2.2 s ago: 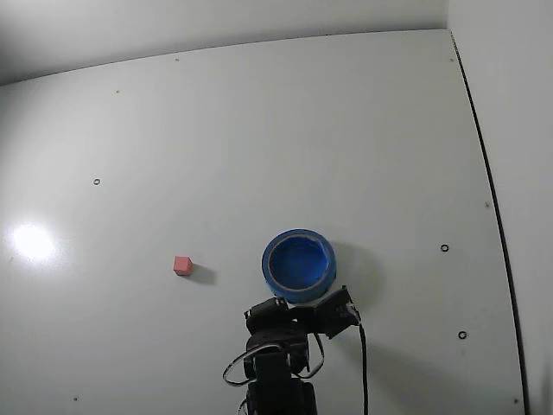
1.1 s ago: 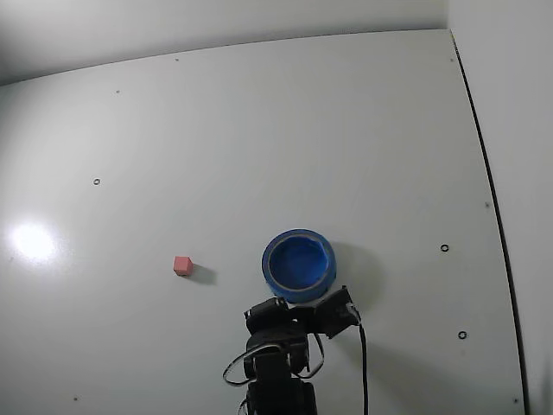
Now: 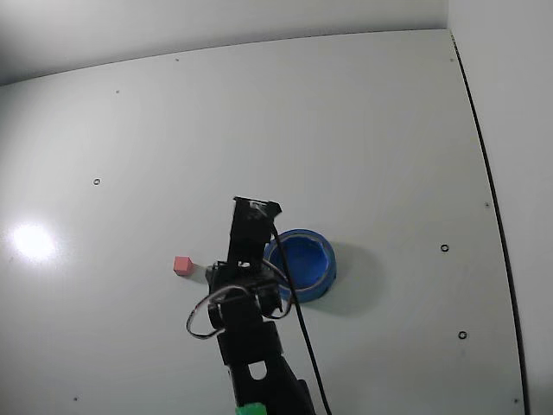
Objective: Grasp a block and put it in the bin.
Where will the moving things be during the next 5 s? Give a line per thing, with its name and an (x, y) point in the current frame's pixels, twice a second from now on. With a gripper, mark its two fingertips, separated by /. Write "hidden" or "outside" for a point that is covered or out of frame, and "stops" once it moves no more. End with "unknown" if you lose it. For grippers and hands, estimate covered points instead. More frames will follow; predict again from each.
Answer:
pink cube block: (182, 265) hidden hidden hidden hidden hidden hidden hidden hidden (300, 228) hidden
gripper: (243, 261)/(228, 290) (187, 249)/(175, 280) (182, 243)/(170, 272) (189, 254)/(178, 283) (189, 253)/(177, 281) (182, 242)/(171, 270) (189, 254)/(178, 281) (190, 255)/(186, 264) (190, 226)/(181, 232) (279, 202)/(267, 205) (314, 238)/(303, 239)

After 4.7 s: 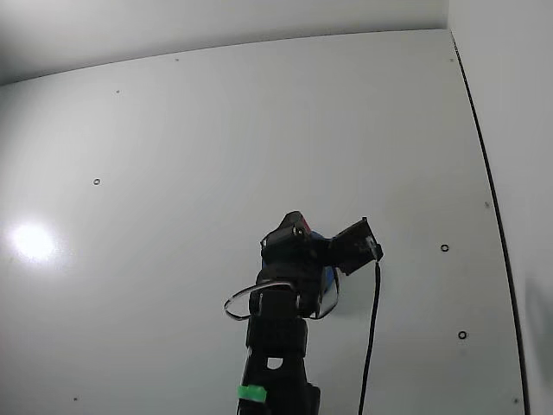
pink cube block: (300, 228) hidden hidden hidden (297, 250) stops
gripper: (308, 215)/(296, 216) (315, 248)/(304, 249) (315, 251)/(295, 253) (310, 222)/(310, 222) (281, 238)/(281, 238) (259, 280)/(259, 280) (276, 286)/(276, 286) stops

